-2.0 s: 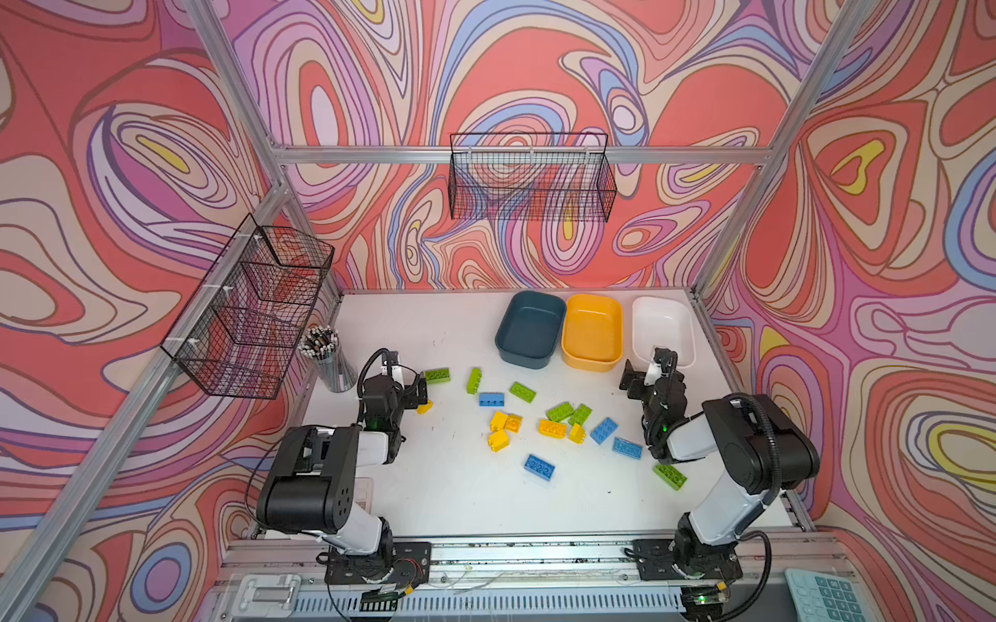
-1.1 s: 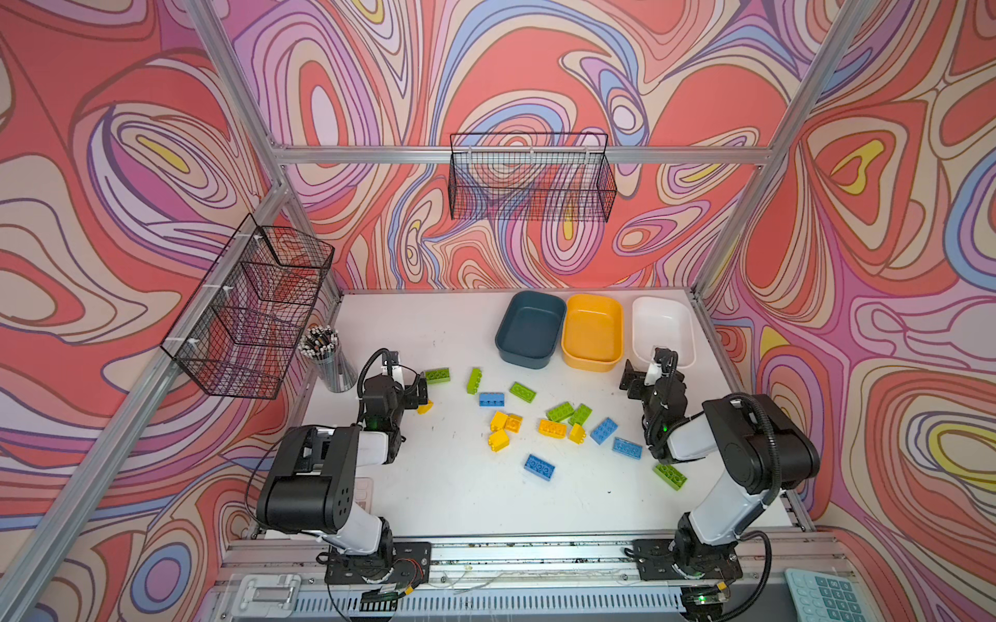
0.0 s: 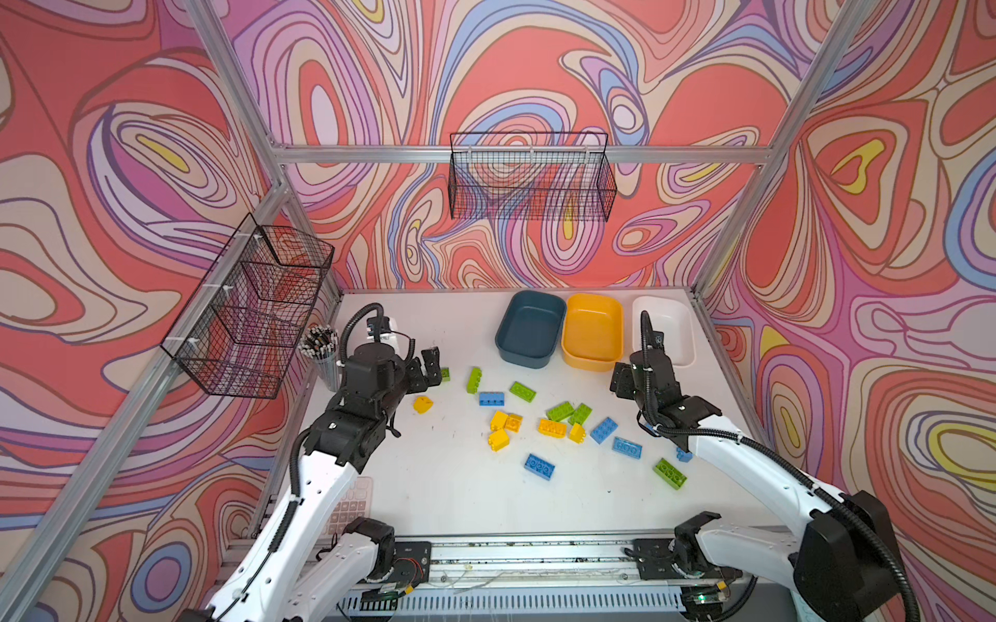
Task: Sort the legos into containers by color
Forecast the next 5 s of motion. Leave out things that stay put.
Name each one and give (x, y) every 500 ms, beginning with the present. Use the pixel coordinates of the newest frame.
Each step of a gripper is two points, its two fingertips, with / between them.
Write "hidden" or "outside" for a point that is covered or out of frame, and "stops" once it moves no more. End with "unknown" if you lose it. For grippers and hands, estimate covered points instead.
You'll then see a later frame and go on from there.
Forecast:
blue lego brick: (604, 429) (604, 429) hidden hidden hidden hidden hidden hidden (520, 333) stops
left gripper: (408, 351)/(436, 350) (403, 392)/(428, 389) (403, 392)/(428, 390) (403, 392)/(428, 390) (403, 392)/(428, 390) (403, 392)/(428, 390) (403, 393)/(430, 392) (408, 395)/(433, 395) (412, 393)/(437, 393) (437, 384)/(462, 392) (490, 381)/(506, 390)
right gripper: (616, 365)/(641, 365) (608, 403)/(630, 403) (595, 420)/(613, 431) (595, 425)/(607, 434) (590, 416)/(602, 425) (585, 407)/(598, 415) (548, 327)/(559, 333) (521, 316)/(532, 322) (515, 311)/(535, 317) (551, 336)/(566, 344) (577, 379)/(591, 404)

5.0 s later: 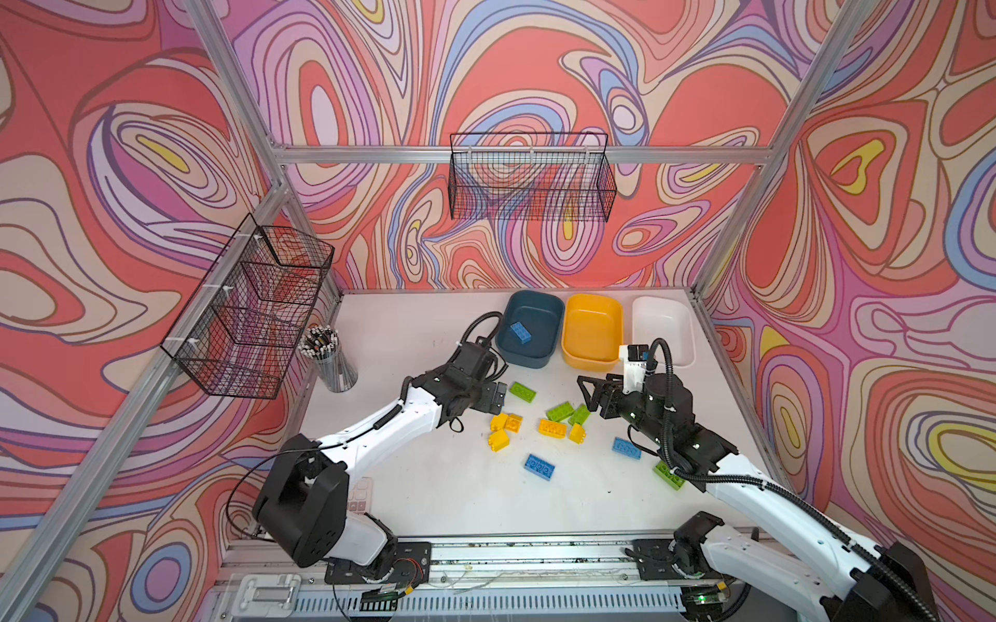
left gripper: (490, 381)/(506, 390) (496, 393)/(507, 406) (496, 393)/(503, 406) (496, 393)/(500, 406) (503, 384)/(506, 397) (522, 330)/(530, 338) (528, 317)/(537, 323) (520, 312)/(538, 321) (466, 331)/(491, 333) (430, 377)/(454, 377) (419, 387)/(444, 386)
right gripper: (577, 379)/(591, 404) (588, 380)/(596, 406) (587, 380)/(594, 407) (585, 381)/(593, 407) (584, 381)/(592, 409) (582, 382)/(590, 410) (579, 384)/(588, 411) (578, 385)/(587, 412) (595, 394)/(605, 415) (608, 416)/(621, 430) (607, 434)/(626, 444)

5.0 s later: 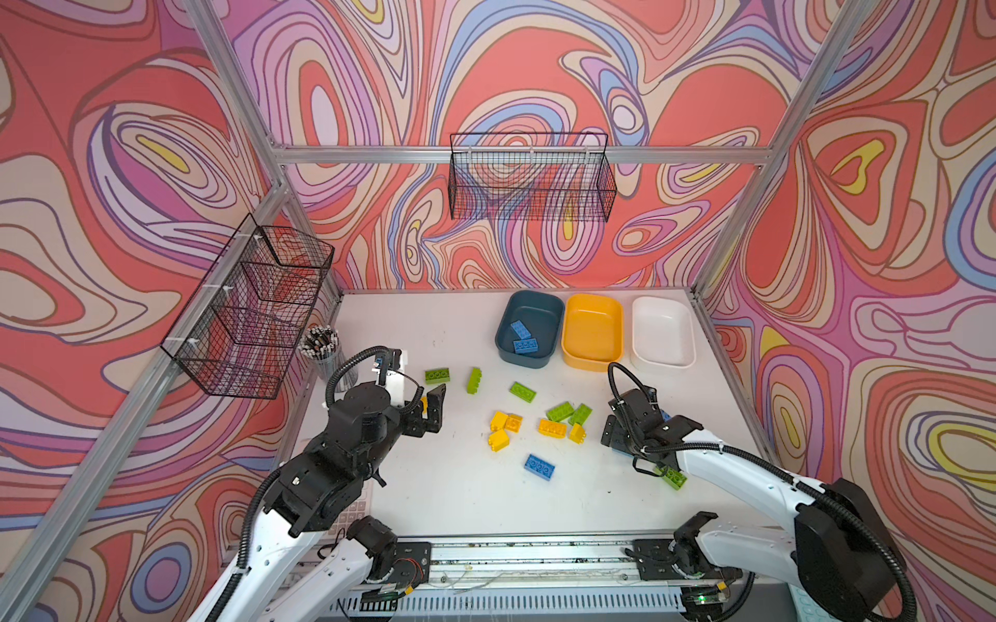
left gripper: (419, 387)/(444, 386) (420, 387)/(444, 386) (421, 388)/(446, 386) (427, 394)/(452, 393) (441, 416)/(467, 415) (446, 424)/(471, 427) (483, 435)/(501, 446) (538, 453)/(548, 471) (544, 458)/(555, 476) (544, 460)/(545, 475) (543, 454)/(542, 468)
right gripper: (607, 434)/(626, 443) (610, 440)/(626, 453) (613, 431)/(619, 445) (585, 383)/(593, 394) (535, 323)/(545, 330) (512, 318)/(524, 324) (537, 311)/(548, 325) (594, 352)/(605, 370) (605, 364)/(613, 384) stops

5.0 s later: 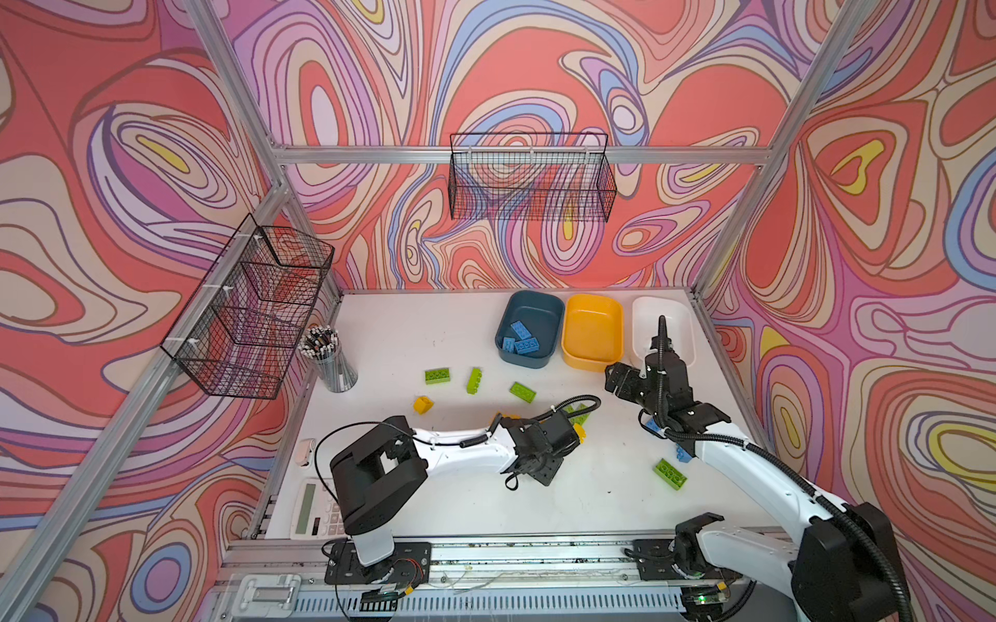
blue lego brick: (657, 421) hidden hidden hidden (657, 421) (657, 421) hidden hidden hidden (602, 348) (547, 336)
left gripper: (543, 454)/(542, 468) (537, 357)/(544, 364) (535, 314)/(545, 321) (535, 312)/(551, 323) (512, 314)/(532, 324) (467, 369)/(488, 377) (450, 398)/(473, 403) stops
right gripper: (607, 367)/(615, 387) (606, 380)/(612, 400) (604, 384)/(610, 406) (606, 383)/(611, 406) (619, 381)/(623, 404) (630, 392)/(642, 410) (635, 406)/(654, 420) (635, 406)/(652, 418) (632, 392)/(644, 403) (601, 344)/(604, 359) (549, 328)/(555, 339)

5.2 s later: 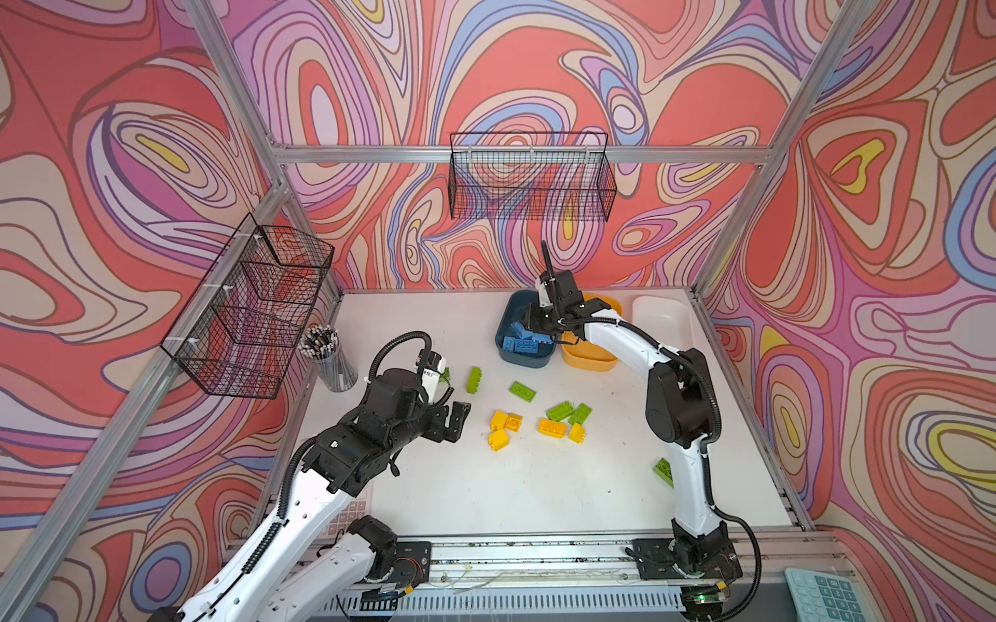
left gripper: (447, 401)/(470, 404) (457, 396)/(479, 401) (558, 396)/(573, 409) (649, 408)/(659, 424) (687, 429)/(702, 446) (686, 438)/(702, 450) (677, 443)/(693, 449) (675, 442)/(690, 448) (671, 440)/(685, 446) (606, 402)/(619, 408) (542, 364)/(553, 370)
right gripper: (524, 320)/(532, 330) (537, 301)/(544, 317) (596, 260)/(604, 284) (635, 226)/(643, 255) (636, 224)/(644, 252) (631, 233)/(639, 260) (627, 243)/(635, 269) (626, 249)/(633, 274) (626, 255)/(632, 278) (626, 284)/(631, 306) (626, 313)/(630, 333)

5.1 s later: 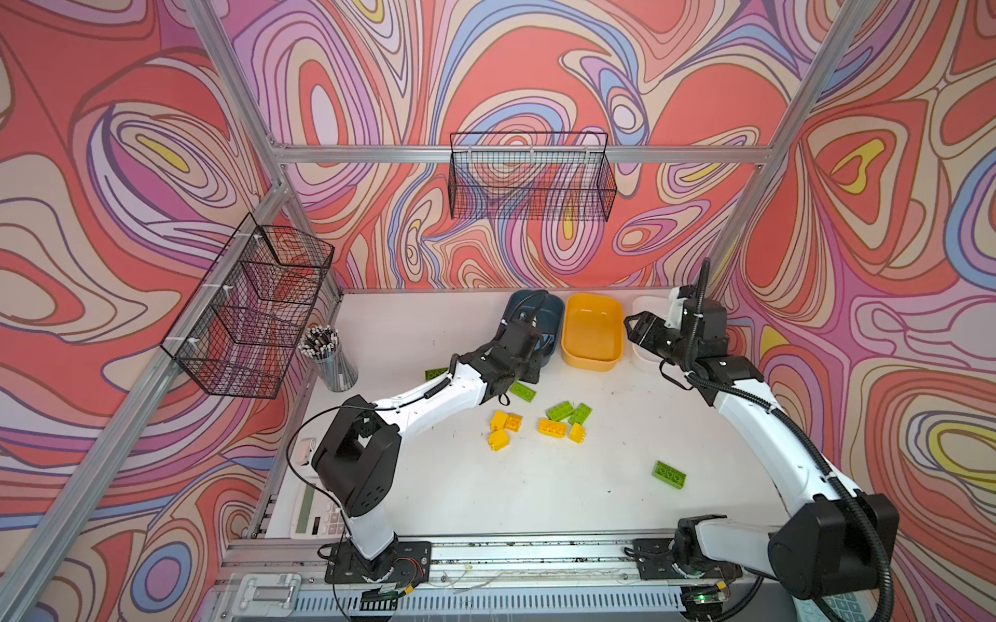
left gripper: (529, 356)/(540, 362) (528, 330)/(538, 336) (526, 325)/(545, 333) (484, 343)/(504, 350) (459, 386)/(480, 392) (448, 405)/(470, 412) stops
right gripper: (626, 319)/(630, 339) (613, 364)/(619, 381) (602, 373)/(608, 392) (624, 387)/(623, 409) (642, 419)/(658, 445) (643, 435)/(669, 462) (634, 438)/(660, 463) (613, 418)/(636, 437) (612, 418)/(637, 438) (632, 442)/(661, 468) (627, 448)/(657, 474)

